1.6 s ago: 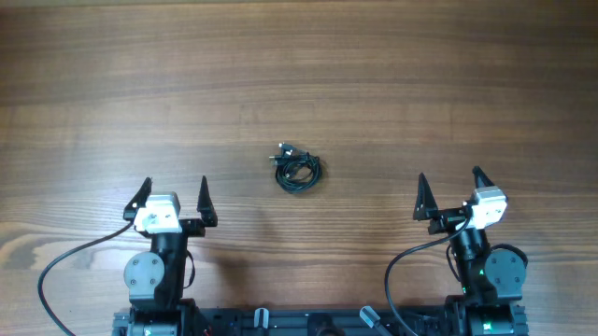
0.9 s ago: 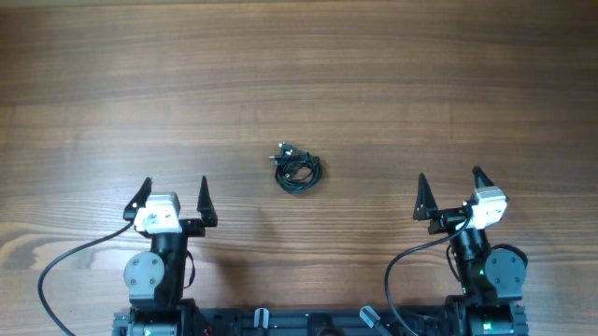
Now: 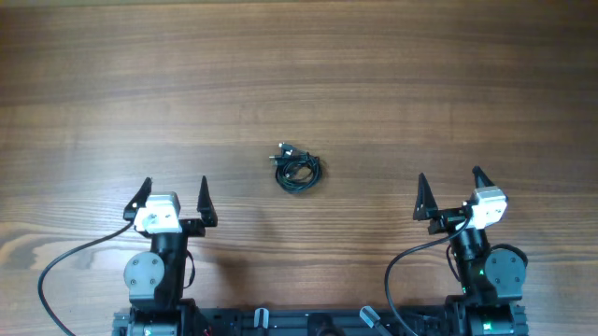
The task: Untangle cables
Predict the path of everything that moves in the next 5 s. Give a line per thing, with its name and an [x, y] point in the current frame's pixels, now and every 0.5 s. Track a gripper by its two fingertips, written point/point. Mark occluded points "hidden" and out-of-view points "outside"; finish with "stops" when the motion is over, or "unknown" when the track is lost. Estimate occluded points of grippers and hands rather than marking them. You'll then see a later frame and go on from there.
long thin black cable: [298, 171] [298, 171] [298, 171] [298, 171] [298, 171] [298, 171] [298, 171] [298, 171] [297, 172] [288, 164] [274, 149]
thick black USB cable: [297, 170] [297, 170] [297, 170] [297, 170] [297, 170] [297, 170] [297, 170] [297, 170] [296, 171] [287, 161] [272, 144]
short thin black cable: [298, 172] [298, 172] [298, 172] [298, 172] [298, 172] [298, 172] [298, 172] [298, 172] [297, 173] [288, 165] [274, 151]
robot's left gripper: [151, 178]/[203, 178] [173, 171]/[223, 181] [219, 183]/[262, 232] [222, 134]/[259, 164] [211, 155]/[248, 143] [193, 157]/[234, 141] [192, 158]/[233, 142] [192, 159]/[233, 143] [192, 159]/[233, 143] [192, 159]/[233, 143] [224, 160]/[258, 143]
robot's right gripper: [422, 175]/[472, 168] [419, 174]/[464, 165] [428, 186]/[441, 166] [432, 154]/[468, 151] [382, 155]/[417, 158] [308, 168]/[346, 169] [305, 176]/[329, 178] [307, 171]/[327, 175] [304, 169]/[321, 173] [315, 179]/[316, 180] [294, 144]/[295, 144]

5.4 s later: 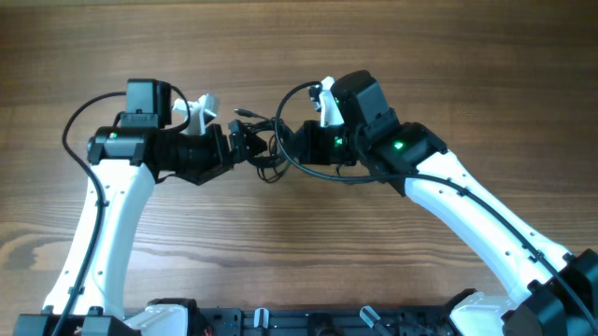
long thin black cable: [268, 147] [268, 150] [270, 147] [268, 146] [265, 144] [263, 142] [278, 144] [284, 146] stops
thick black USB cable: [265, 142] [265, 146] [266, 142] [264, 142] [263, 141] [261, 141] [277, 143] [283, 145] stops
short thin black cable: [269, 151] [270, 154] [272, 151] [269, 148] [266, 146] [263, 143] [279, 145] [285, 147] stops
robot's left gripper: [234, 164]/[266, 147] [250, 157]/[262, 151] [253, 158]/[261, 153] [254, 155]/[255, 155] [223, 159]/[223, 159] [248, 150]/[248, 150] [271, 152]/[271, 152] [273, 154]/[274, 154] [275, 155]/[275, 155] [278, 156]/[279, 156] [273, 155]/[273, 155]
robot's right gripper: [285, 145]/[286, 145] [285, 149]/[287, 150] [287, 146]/[289, 146] [289, 144]/[291, 145] [290, 133]/[294, 133] [297, 137]/[310, 137] [286, 147]/[300, 147] [289, 141]/[302, 141] [287, 140]/[300, 137] [293, 139]/[298, 138] [291, 138]/[292, 137]

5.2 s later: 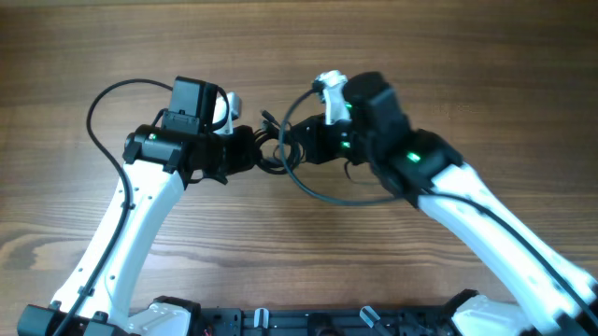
long thin black cable: [278, 148] [271, 152] [276, 149] [284, 146] [292, 143] [290, 147] [287, 151] [291, 153] [317, 155] [320, 175] [319, 162]
thick black USB cable: [278, 147] [269, 150] [274, 149] [282, 146] [290, 143] [286, 147] [282, 152] [285, 154] [312, 151] [313, 168] [314, 161]
short thin black cable: [279, 149] [273, 152] [278, 151] [286, 148] [293, 145] [293, 148] [293, 151] [298, 154] [322, 162] [328, 182] [332, 167]
robot's left gripper: [258, 155]/[258, 155] [250, 154]/[250, 154] [275, 149]/[275, 149] [262, 145]/[263, 145] [290, 141]/[290, 141] [267, 153]/[267, 153] [227, 156]/[230, 155] [230, 153]/[231, 153] [303, 131]/[303, 131] [282, 147]/[283, 147] [260, 143]/[260, 143]
robot's right gripper: [294, 130]/[294, 129] [307, 126]/[314, 125] [295, 144]/[323, 146] [291, 152]/[317, 155] [304, 153]/[311, 153] [313, 149]/[313, 149] [361, 103]/[361, 103] [379, 112]/[411, 125] [303, 145]/[344, 147] [318, 151]/[319, 151] [348, 105]/[355, 105]

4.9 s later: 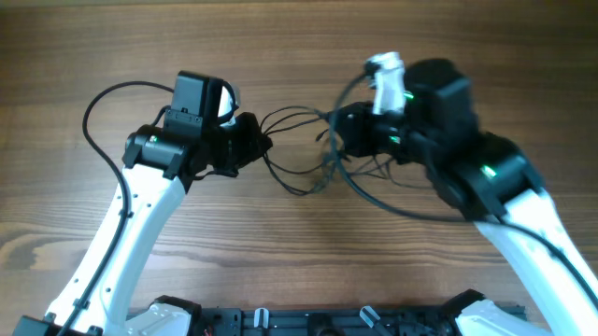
long thin black cable: [322, 159] [309, 170] [342, 157] [338, 161] [303, 164] [290, 163] [279, 162] [273, 158] [276, 147] [291, 150] [310, 158]
thick black USB cable: [314, 157] [313, 171] [336, 151] [329, 154] [304, 160] [296, 163] [289, 165] [289, 158] [303, 131] [317, 116] [331, 106]
short thin black cable: [336, 163] [321, 178] [353, 169] [349, 171] [323, 175] [316, 176] [310, 176] [305, 174] [299, 166] [311, 171] [330, 180]
robot's left gripper: [266, 144]/[267, 144] [242, 145]/[242, 145] [294, 108]/[294, 108] [288, 108]/[289, 108] [230, 147]/[240, 136] [239, 136]/[255, 120] [221, 161]/[246, 139] stops
robot's right gripper: [333, 115]/[333, 115] [359, 108]/[403, 113] [305, 146]/[346, 148] [303, 152]/[303, 152] [361, 98]/[363, 98] [354, 125]/[395, 129] [340, 172]/[382, 174] [338, 178]/[348, 177] [315, 140]/[315, 140] [449, 75]/[449, 75] [342, 4]/[343, 4]

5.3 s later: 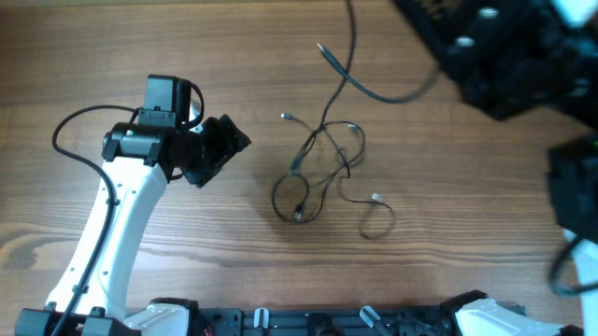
long thin black cable: [323, 163] [311, 171] [307, 169] [307, 169] [307, 169] [307, 169] [307, 169] [307, 169] [307, 169] [347, 149] [355, 142]
thick black USB cable: [341, 99] [347, 121] [326, 139] [338, 150] [345, 155] [346, 154] [346, 154] [346, 154] [346, 154] [363, 173] [374, 188]
short thin black cable: [342, 186] [334, 181] [334, 180] [334, 180] [334, 180] [334, 180] [334, 180] [334, 180] [334, 180] [334, 188] [333, 197]
robot's left gripper: [221, 166]/[248, 141] [222, 164]/[249, 140] [221, 164]/[248, 140] [220, 164]/[247, 140] [221, 162]/[246, 139] [220, 163]/[247, 139] [220, 163]/[246, 140] [217, 160]/[239, 138] [202, 164]/[228, 135] stops
robot's right gripper: outside [388, 50]/[389, 50] [346, 70]/[385, 77] [371, 111]/[423, 116] [305, 147]/[343, 145] [286, 168]/[318, 173] [276, 165]/[299, 171] [282, 165]/[302, 171] [289, 170]/[289, 170] [318, 47]/[318, 47] [358, 56]/[358, 56]

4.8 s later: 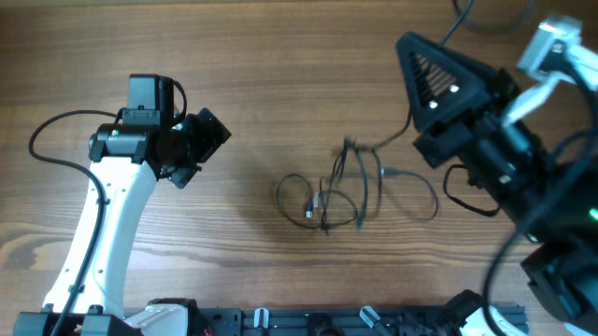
long thin black cable: [377, 133] [322, 154] [363, 126] [423, 109] [458, 135] [431, 147] [360, 140] [342, 160] stops
thick black USB cable: [376, 187] [373, 189] [365, 179] [383, 209] [386, 213] stops
short thin black cable: [335, 194] [332, 202] [323, 192] [349, 207] [361, 211] stops
robot's right gripper: [398, 40]/[399, 40] [315, 78]/[315, 78] outside outside outside [346, 3]/[346, 3] [253, 56]/[301, 45] [363, 51]/[418, 59] [342, 99]/[386, 117] [338, 112]/[364, 146] [343, 128]/[362, 155]

